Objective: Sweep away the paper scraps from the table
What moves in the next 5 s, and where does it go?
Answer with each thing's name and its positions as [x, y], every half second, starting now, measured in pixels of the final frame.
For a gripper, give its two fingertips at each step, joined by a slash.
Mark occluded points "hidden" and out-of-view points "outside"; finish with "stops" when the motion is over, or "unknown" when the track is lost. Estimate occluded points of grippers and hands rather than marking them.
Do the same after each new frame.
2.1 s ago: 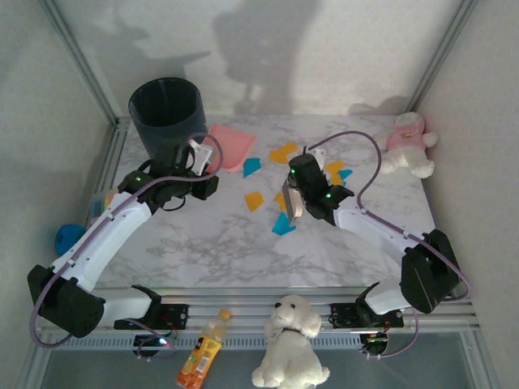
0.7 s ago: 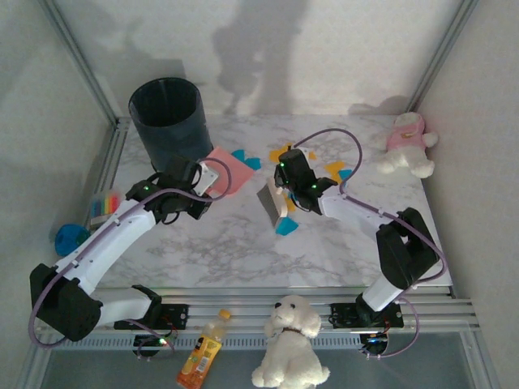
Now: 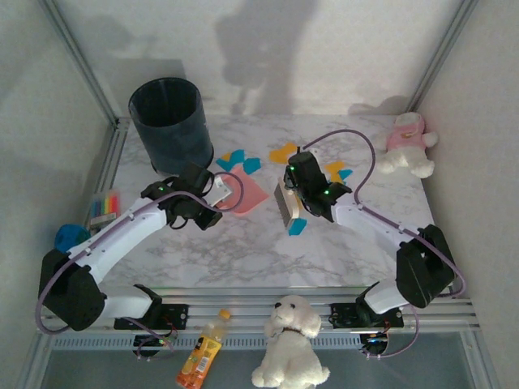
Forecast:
pink dustpan: [242, 191] [246, 206] [250, 210] [255, 211] [259, 211] [260, 210] [261, 209] [261, 208] [261, 212] [260, 219] [260, 227]
hand brush with gray bristles: [287, 201] [306, 195] [312, 192] [314, 191] [315, 191] [306, 193] [296, 196] [286, 200] [289, 204] [304, 209] [318, 214]
orange paper scrap: hidden [289, 199] [289, 199] [289, 199] [289, 200] [286, 202] [278, 207] [268, 212] [264, 217] [263, 225] [262, 233]
orange paper scrap: hidden [298, 191] [299, 191] [299, 191] [300, 191] [293, 194] [284, 199] [275, 209] [272, 216] [270, 223] [269, 230]
robot's left gripper: [212, 211]/[217, 215] [217, 220]/[221, 225] [223, 219]/[227, 224] [229, 217]/[232, 222] [230, 218]/[233, 223] [232, 217]/[234, 222] [232, 216]/[235, 221] [232, 216]/[235, 221] [231, 217]/[234, 222] [227, 222]/[230, 227] [227, 231]/[229, 236]
robot's right gripper: [292, 170]/[298, 171] [310, 160]/[316, 161] [332, 159]/[338, 160] [326, 160]/[332, 160] [316, 158]/[322, 158] [300, 163]/[306, 162] [287, 167]/[293, 166] [275, 167]/[281, 166] [278, 165]/[284, 164] [297, 169]/[303, 169] [317, 181]/[324, 181]

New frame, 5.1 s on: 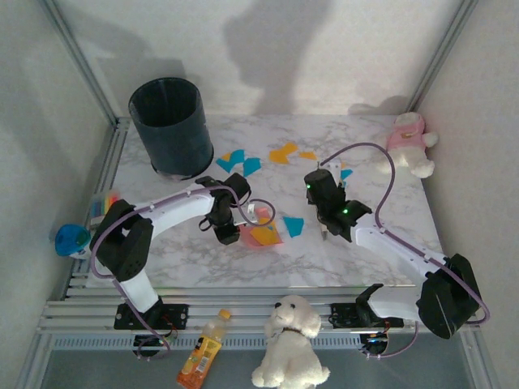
pink dustpan: [259, 229] [261, 230] [263, 230] [264, 229] [264, 229] [264, 229] [264, 228] [264, 228] [263, 217] [262, 204] [259, 173]
hand brush with gray bristles: [321, 216] [315, 218] [306, 219] [299, 218] [292, 217] [285, 216] [283, 216] [284, 216] [296, 217] [312, 218] [318, 221]
orange paper scrap: [262, 235] [264, 236] [266, 236] [266, 236] [264, 236] [261, 237] [260, 236] [260, 236] [260, 225] [260, 212] [257, 183]
orange paper scrap: [268, 231] [270, 232] [272, 232] [272, 232] [270, 233] [267, 235] [266, 235] [266, 234] [265, 223] [263, 209] [261, 180]
blue paper scrap: [294, 226] [294, 226] [292, 226] [288, 227] [281, 227] [274, 227] [272, 227] [272, 226] [270, 215] [269, 200] [266, 169]
robot's left gripper: [229, 234]/[231, 240] [230, 237]/[233, 242] [232, 236]/[234, 242] [233, 235]/[235, 241] [233, 236]/[236, 241] [233, 236]/[235, 242] [233, 236]/[235, 241] [233, 235]/[236, 241] [234, 233]/[236, 238] [233, 218]/[236, 223] [233, 195]/[238, 199]
robot's right gripper: [320, 182]/[327, 183] [315, 187]/[322, 187] [303, 188]/[310, 189] [292, 187]/[298, 187] [284, 186]/[291, 186] [283, 186]/[289, 186] [289, 187]/[295, 188] [287, 187]/[293, 187] [290, 186]/[297, 186] [317, 185]/[324, 186] [323, 190]/[329, 191]

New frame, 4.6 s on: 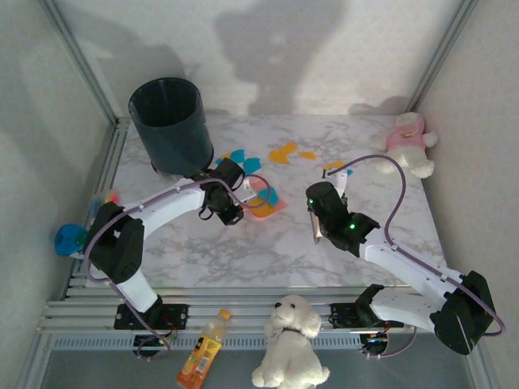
pink dustpan: [262, 200] [257, 165] [249, 141] [230, 120] [209, 100] [188, 79] [180, 79] [174, 79] stops
orange paper scrap: [259, 208] [256, 175] [249, 150] [230, 130] [209, 109] [188, 89] [179, 91] [173, 92] hidden hidden hidden
orange paper scrap: [263, 205] [259, 172] [252, 148] [232, 127] [211, 106] [190, 86] hidden hidden hidden hidden hidden
blue paper scrap: [268, 196] [264, 161] [253, 134] [230, 115] [207, 97] [183, 79] [176, 80] [170, 83] [169, 85] [170, 85] hidden
robot's left gripper: [233, 212]/[237, 217] [233, 188]/[238, 192] [229, 167]/[235, 170] [220, 145]/[226, 147] [203, 131]/[209, 131] [190, 118]/[195, 116] [184, 114]/[187, 111] [180, 114]/[182, 110] [182, 112]/[183, 107] [183, 111]/[183, 106] [184, 107]/[183, 102]

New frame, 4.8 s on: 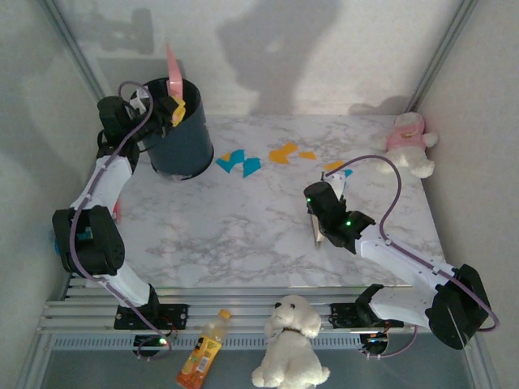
pink dustpan: [174, 78] [171, 79] [170, 81] [170, 81] [174, 62] [200, 82] [203, 107] [201, 126] [199, 137] [200, 141] [200, 142]
hand brush with gray bristles: [316, 222] [316, 222] [316, 222] [316, 222] [316, 222] [316, 220] [303, 210] [277, 190] [251, 168] [235, 154] [240, 162]
robot's left gripper: [184, 109]/[184, 104] [184, 108]/[182, 102] [186, 107]/[183, 102] [186, 107]/[183, 101] [186, 97]/[187, 92] [201, 118]/[205, 117] [195, 144]/[201, 145] [192, 164]/[198, 165] [188, 171]/[195, 173] [189, 175]/[195, 177] [188, 176]/[195, 177]
robot's right gripper: [320, 192]/[326, 193] [320, 192]/[326, 193] [320, 192]/[326, 193] [320, 192]/[326, 193] [320, 192]/[326, 193] [323, 191]/[330, 193] [315, 185]/[321, 186] [287, 160]/[293, 161] [263, 136]/[268, 138] [250, 125]/[254, 128] [250, 132]/[254, 135]

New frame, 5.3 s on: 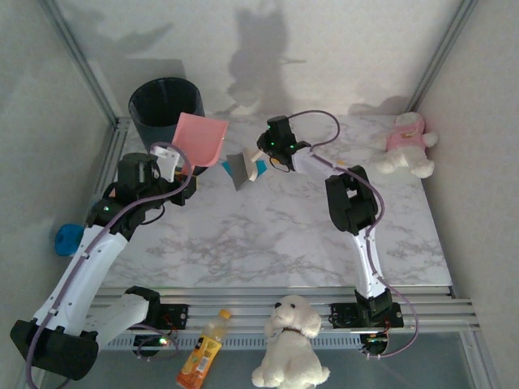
pink dustpan: [200, 142] [200, 141] [201, 142] [201, 143] [201, 143] [203, 146] [212, 153] [231, 173] [250, 198] [261, 213] [265, 216]
hand brush with gray bristles: [243, 168] [263, 175] [271, 177] [264, 170] [267, 174] [281, 184] [288, 183] [306, 186] [327, 189] [328, 185] [325, 182]
blue paper scrap: [258, 168] [269, 174] [278, 179] [278, 180] [281, 182] [295, 187] [301, 189] stops
blue paper scrap: [234, 167] [254, 178] [264, 185] [266, 186] [273, 191] [287, 200] [294, 204] stops
small orange paper scrap: hidden [251, 171] [262, 177] hidden hidden hidden hidden hidden [290, 194] stops
robot's left gripper: [188, 176]/[195, 178] [189, 176]/[195, 178] [189, 176]/[195, 178] [190, 177]/[196, 178] [190, 177]/[196, 179] [191, 178]/[197, 180] [196, 183]/[202, 185] [212, 198]/[218, 201] [223, 218]/[228, 222] [234, 227]/[238, 231] [236, 226]/[239, 231]
robot's right gripper: [263, 141]/[267, 144] [282, 150]/[286, 153] [287, 148]/[292, 151] [278, 133]/[283, 136] [282, 145]/[286, 148] [299, 156]/[304, 159] [301, 156]/[306, 158] [314, 149]/[320, 151] [336, 158]/[342, 160] [333, 152]/[339, 152] [323, 151]/[329, 151]

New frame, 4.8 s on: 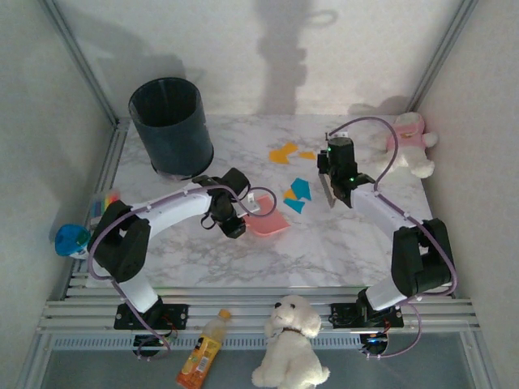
hand brush with gray bristles: [328, 184] [321, 180] [317, 182] [308, 184] [302, 189] [292, 194] [289, 199] [296, 199] [300, 199] [292, 200] [287, 200]
blue paper scrap: [301, 189] [301, 189] [301, 189] [300, 190] [292, 196] [281, 203] [275, 207] stops
blue paper scrap: [294, 204] [294, 204] [294, 204] [294, 204] [291, 208] [287, 214] [281, 217] stops
small orange paper scrap: [290, 194] [290, 194] [290, 194] [290, 194] [283, 201] [275, 212] [269, 218] stops
robot's right gripper: [327, 152]/[334, 152] [319, 150]/[325, 149] [311, 154]/[317, 153] [300, 160]/[306, 159] [291, 167]/[297, 165] [285, 169]/[290, 167] [285, 169]/[290, 168] [295, 165]/[301, 164] [298, 171]/[304, 171] [290, 172]/[296, 172] [284, 173]/[290, 172]

